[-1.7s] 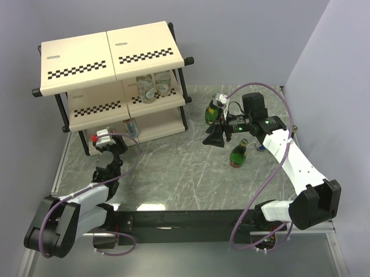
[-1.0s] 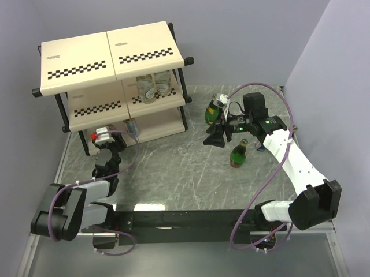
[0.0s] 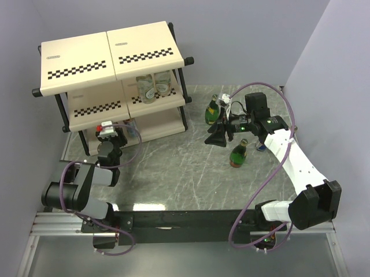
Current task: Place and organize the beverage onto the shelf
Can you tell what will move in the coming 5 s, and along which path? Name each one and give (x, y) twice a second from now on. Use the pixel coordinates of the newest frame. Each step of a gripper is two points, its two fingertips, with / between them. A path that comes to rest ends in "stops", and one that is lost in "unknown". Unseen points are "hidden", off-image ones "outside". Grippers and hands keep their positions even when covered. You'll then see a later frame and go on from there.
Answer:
robot's left gripper: (110, 129)/(121, 128) (111, 127)/(122, 126) (110, 126)/(121, 125) (110, 125)/(121, 124) (111, 125)/(121, 124) (108, 130)/(124, 127) (101, 124)/(120, 119) (100, 128)/(119, 123) (105, 134)/(122, 128) (120, 137)/(134, 133) (125, 134)/(140, 136)
robot's right gripper: (205, 141)/(208, 131) (205, 141)/(208, 131) (205, 141)/(208, 131) (206, 141)/(208, 131) (206, 142)/(208, 132) (206, 142)/(208, 132) (206, 142)/(208, 132) (206, 141)/(209, 131) (210, 139)/(214, 129) (237, 119)/(249, 112) (257, 125)/(269, 120)

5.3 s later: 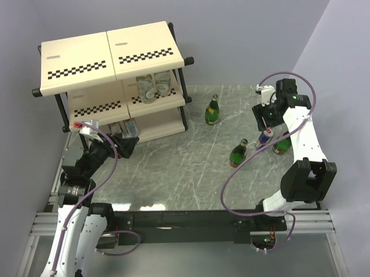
blue and silver drink can: (265, 140) (265, 140) (265, 140) (261, 124) (242, 119) (211, 138) (192, 160) (182, 160) stops
robot's left gripper: (121, 134)/(137, 137) (120, 135)/(136, 137) (119, 135)/(136, 137) (120, 134)/(136, 136) (127, 135)/(142, 139) (135, 135)/(147, 140) (131, 135)/(144, 139) (125, 136)/(140, 139) (124, 137)/(140, 139) stops
robot's right gripper: (260, 130)/(272, 125) (262, 135)/(275, 130) (262, 136)/(272, 132) (260, 125)/(271, 120) (244, 113)/(253, 106) (213, 139)/(215, 127) (193, 159)/(191, 147) (183, 163)/(181, 151) (181, 159)/(180, 142) (189, 161)/(194, 144) (183, 167)/(193, 152)

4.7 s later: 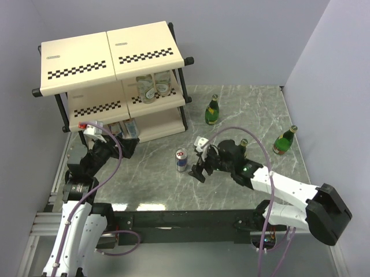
blue and silver drink can: (182, 160) (182, 160) (182, 160) (182, 159) (182, 159) (178, 156) (170, 148) (161, 140) (152, 137) (153, 130) (150, 129)
robot's right gripper: (188, 172)/(196, 155) (179, 166)/(189, 152) (176, 169)/(185, 157) (175, 164)/(184, 153) (175, 163)/(183, 153) (175, 159)/(182, 151) (170, 153)/(176, 144) (155, 144)/(160, 134) (144, 138)/(149, 130) (147, 130)/(154, 123) (145, 128)/(153, 121)

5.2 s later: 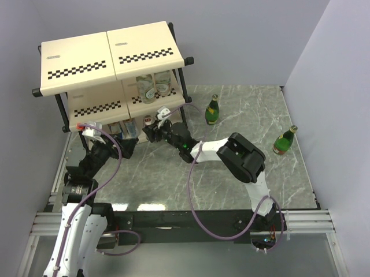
blue and silver drink can: (149, 128) (148, 127) (146, 125) (144, 126) (142, 126) (139, 127) (137, 127) (140, 127) (147, 125) (149, 123) (150, 122)
robot's right gripper: (144, 128)/(152, 121) (144, 125)/(153, 118) (139, 123)/(149, 116) (139, 122)/(149, 116) (137, 124)/(147, 117) (137, 126)/(146, 119) (135, 126)/(144, 119) (139, 125)/(148, 118) (142, 125)/(151, 118) (145, 119)/(155, 113) (145, 118)/(154, 112)

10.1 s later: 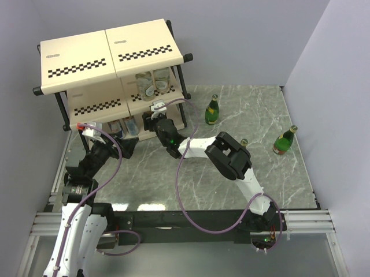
robot's left gripper: (120, 134)/(137, 138) (120, 134)/(137, 138) (120, 134)/(137, 138) (120, 134)/(137, 138) (120, 134)/(137, 138) (120, 134)/(137, 138) (120, 134)/(137, 138) (120, 134)/(136, 136) (149, 148)/(165, 149) (155, 134)/(173, 136) (150, 130)/(163, 133)
robot's right gripper: (143, 116)/(153, 112) (143, 116)/(154, 112) (143, 116)/(154, 112) (143, 116)/(154, 112) (142, 113)/(154, 109) (143, 115)/(154, 110) (147, 123)/(159, 115) (158, 137)/(164, 126) (182, 136)/(186, 126) (212, 130)/(217, 121) (215, 131)/(220, 122)

